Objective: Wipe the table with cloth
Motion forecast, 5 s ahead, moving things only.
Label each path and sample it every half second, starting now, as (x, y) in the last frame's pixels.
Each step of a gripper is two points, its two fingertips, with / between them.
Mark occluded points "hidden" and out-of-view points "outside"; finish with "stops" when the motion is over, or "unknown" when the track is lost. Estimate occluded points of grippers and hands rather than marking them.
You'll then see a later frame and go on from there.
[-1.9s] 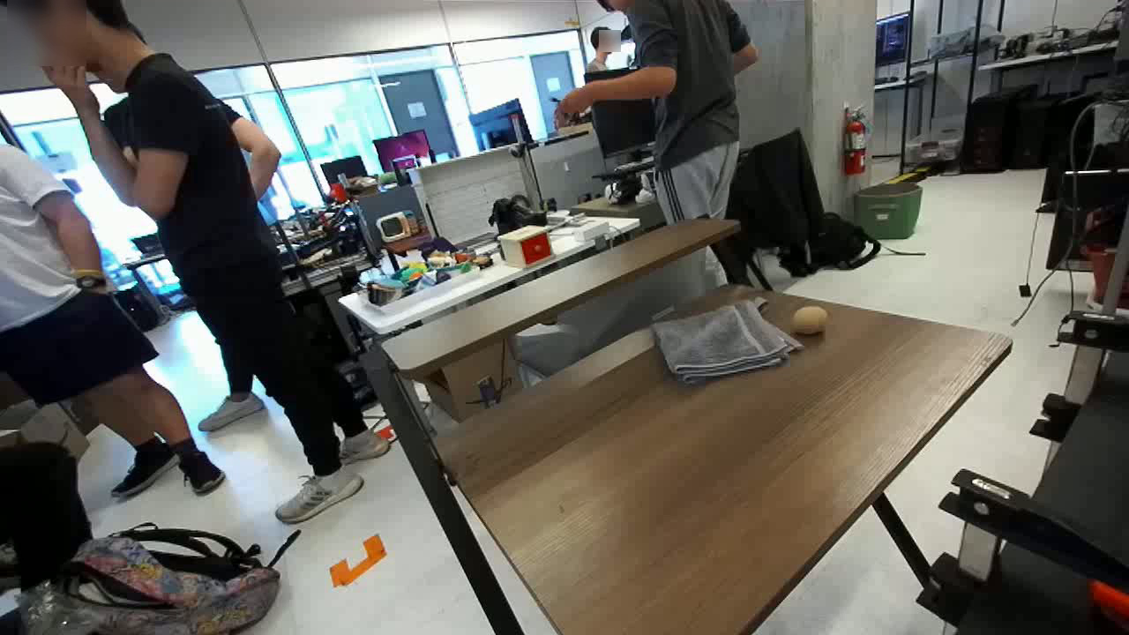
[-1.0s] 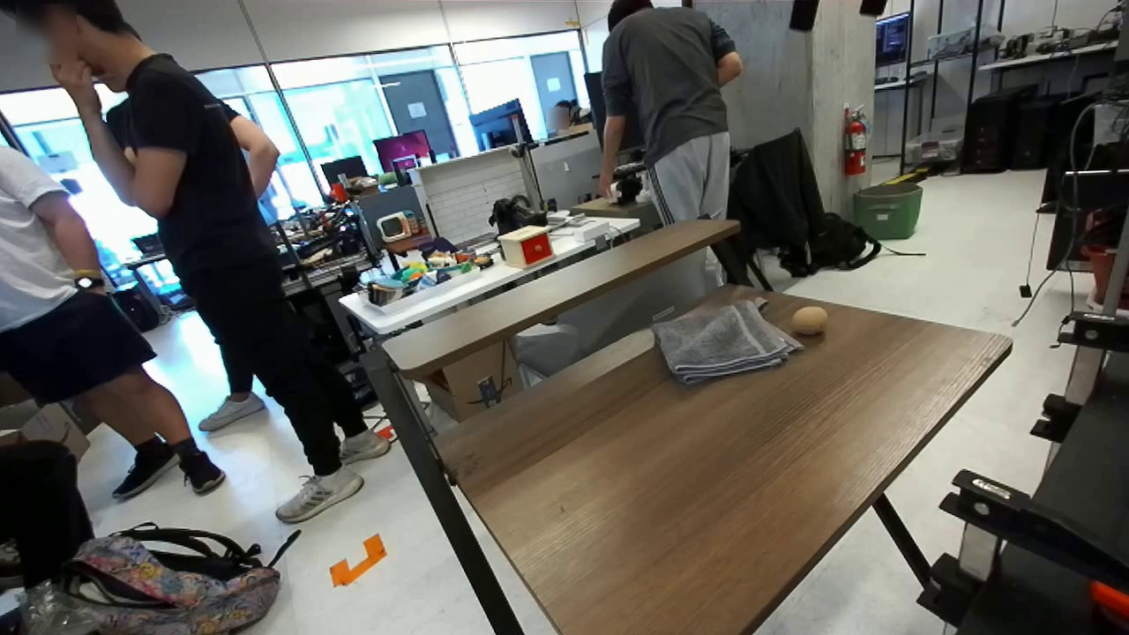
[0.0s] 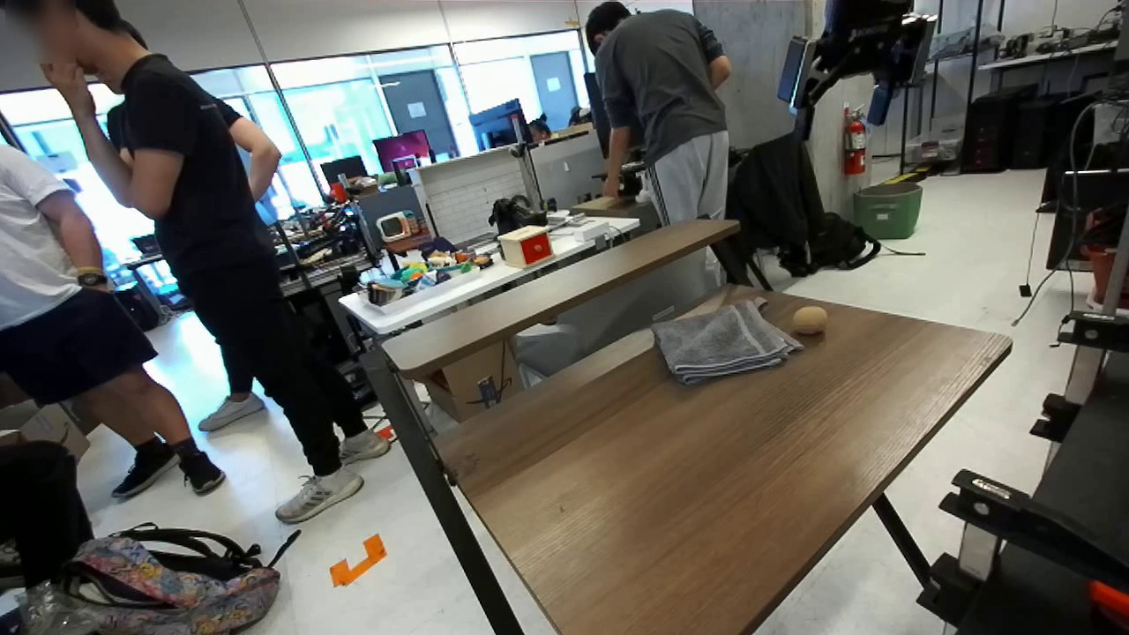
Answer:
gray folded cloth: (723, 340) (723, 340) (723, 340) (723, 340) (723, 340) (723, 340) (735, 346) (726, 357) (708, 369) (691, 381) (688, 384)
gripper: (872, 124)/(805, 140) (817, 200)/(753, 207) (820, 268)/(760, 274) (815, 272)/(754, 278) (742, 278)/(685, 277) (731, 321)/(676, 320) (755, 335)/(698, 340) (764, 326)/(707, 330) (756, 364)/(697, 368) (719, 390)/(659, 394) (712, 392)/(651, 398)

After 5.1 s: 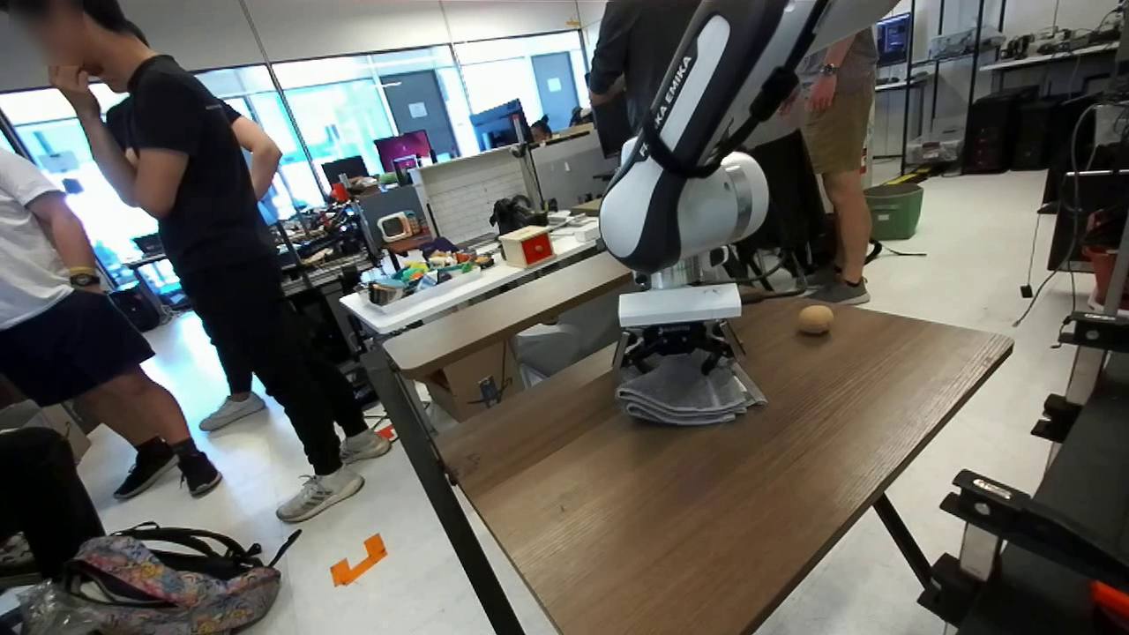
gray folded cloth: (688, 385) (681, 375) (653, 388) (578, 418) (576, 440) (636, 432) (705, 420) (770, 408) (779, 390) (778, 385) (752, 412)
gripper: (712, 387)/(652, 392) (704, 365)/(646, 365) (684, 396)/(625, 393) (616, 422)/(559, 410) (613, 441)/(549, 434) (644, 471)/(571, 479) (727, 469)/(659, 501) (785, 390)/(726, 419) (798, 368)/(739, 394) (794, 377)/(733, 399) (766, 407)/(706, 431)

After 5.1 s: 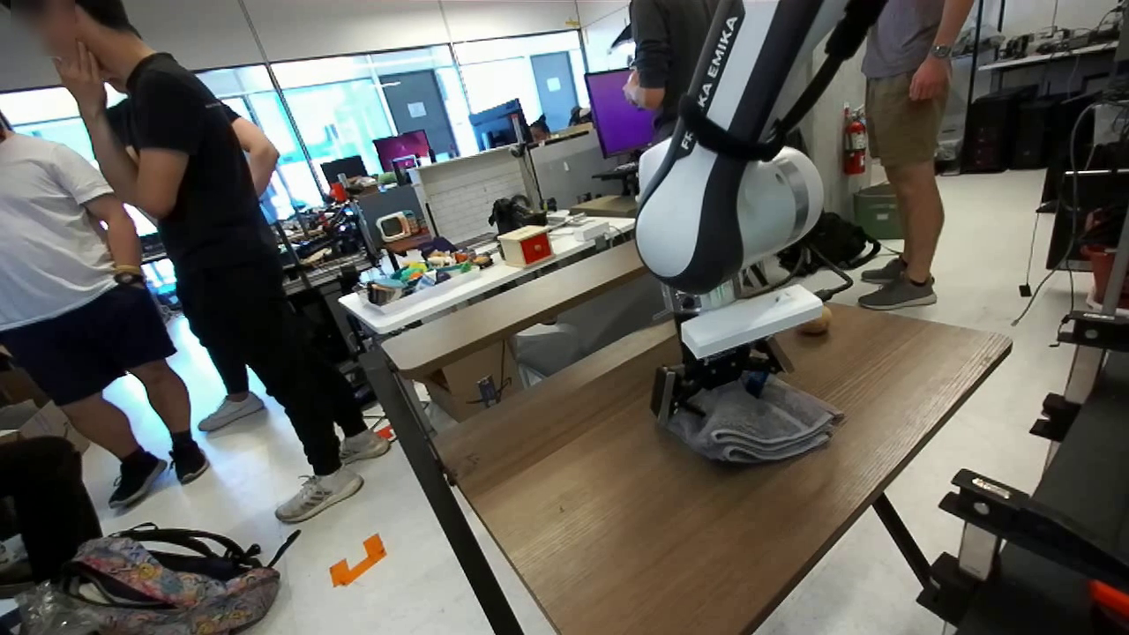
gray folded cloth: (748, 416) (736, 433) (737, 439) (739, 444) (732, 432) (725, 459) (687, 496) (619, 455) (593, 411) (637, 371) (674, 339)
gripper: (761, 413)/(701, 438) (746, 420)/(685, 445) (731, 403)/(669, 429) (751, 420)/(688, 449) (746, 415)/(683, 440) (737, 453)/(674, 482) (711, 495)/(647, 532) (634, 450)/(570, 463) (610, 407)/(552, 405) (667, 354)/(616, 347) (694, 343)/(644, 335)

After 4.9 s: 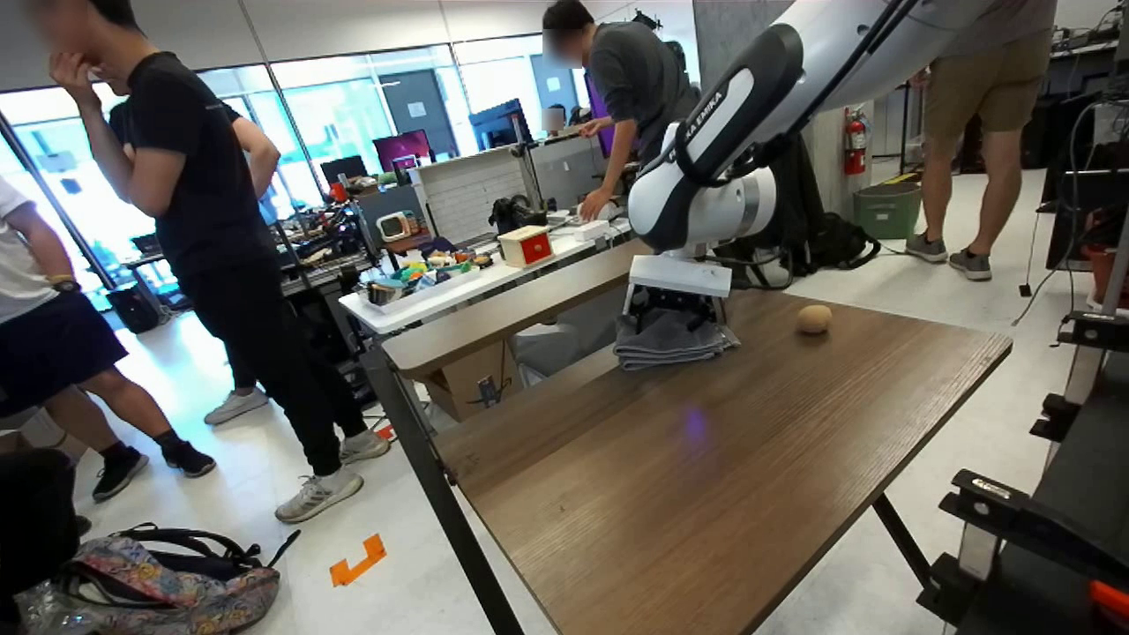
gray folded cloth: (676, 337) (667, 357) (697, 399) (754, 388) (811, 377) (845, 369) (836, 366) (779, 408) (734, 446) (716, 468) (707, 478)
gripper: (694, 342)/(643, 335) (685, 366)/(630, 364) (712, 393)/(651, 407) (773, 380)/(709, 404) (810, 379)/(746, 405) (884, 346)/(819, 378) (857, 354)/(793, 379) (779, 405)/(712, 419) (750, 458)/(680, 477) (704, 428)/(632, 437) (691, 364)/(620, 361)

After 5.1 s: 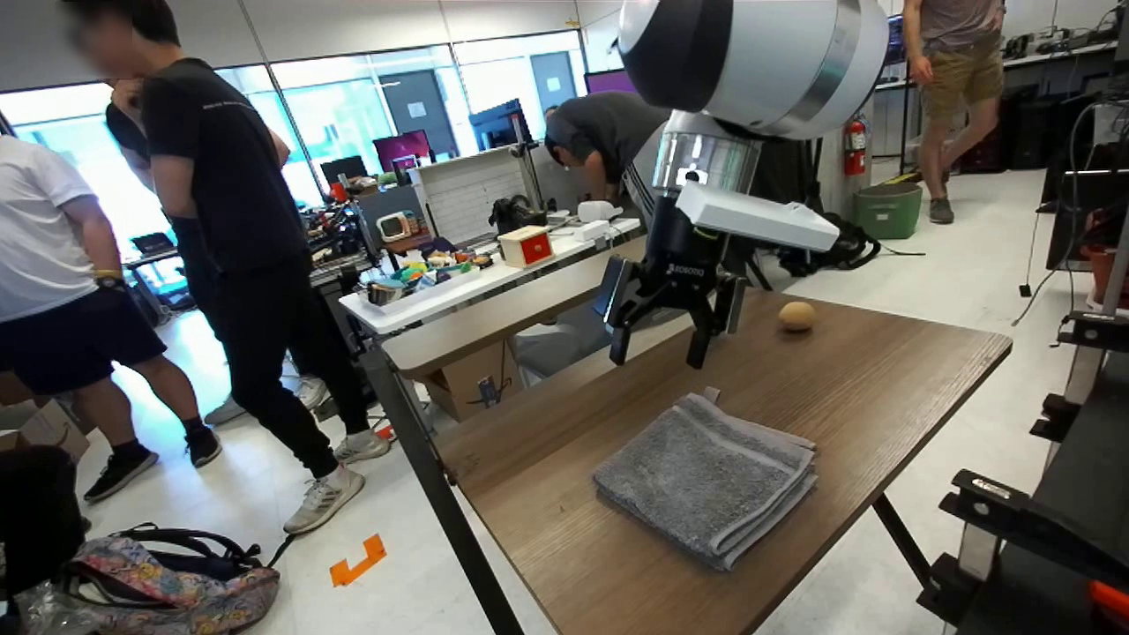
brown egg: (797, 316) (797, 316) (797, 316) (797, 316) (797, 316) (797, 316) (797, 316) (788, 318) (774, 322) (732, 336) (638, 350)
gripper: (692, 365)/(622, 362) (705, 341)/(643, 339) (706, 324)/(647, 322) (766, 308)/(704, 310) (782, 293)/(720, 299) (792, 279)/(730, 284) (819, 284)/(758, 289) (827, 313)/(767, 317) (795, 329)/(765, 329) (738, 347)/(730, 347) (631, 361)/(622, 360)

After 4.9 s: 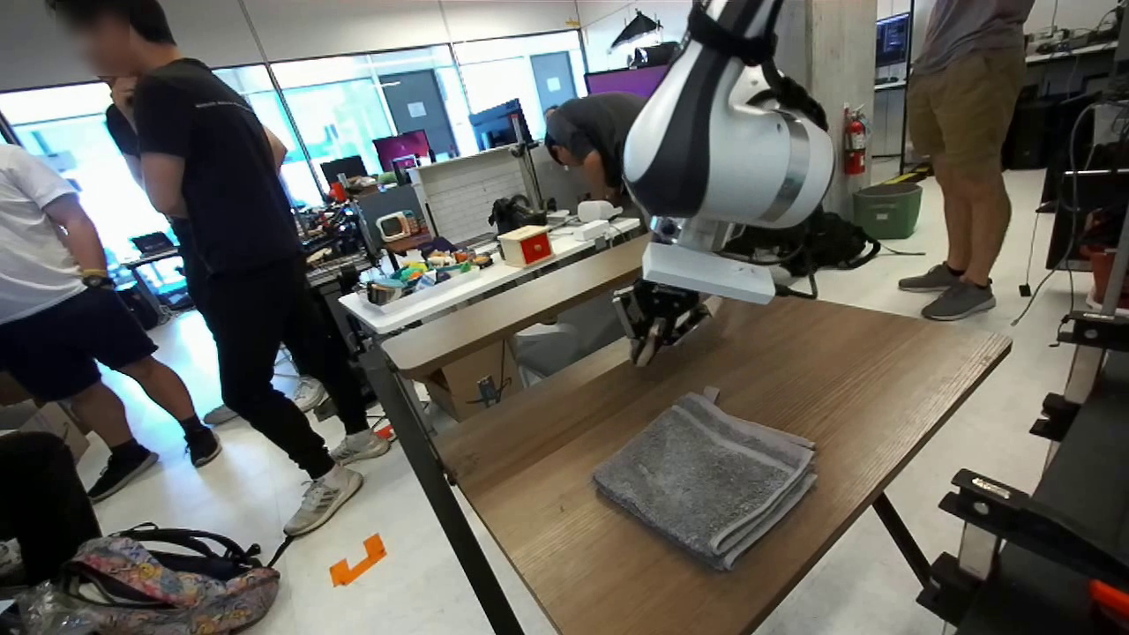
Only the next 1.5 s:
brown egg: (646, 349) (588, 358) (588, 387) (593, 416)
gripper: (645, 362)/(637, 360) (585, 368)/(576, 366) (591, 402)/(573, 398) (617, 401)/(560, 392)

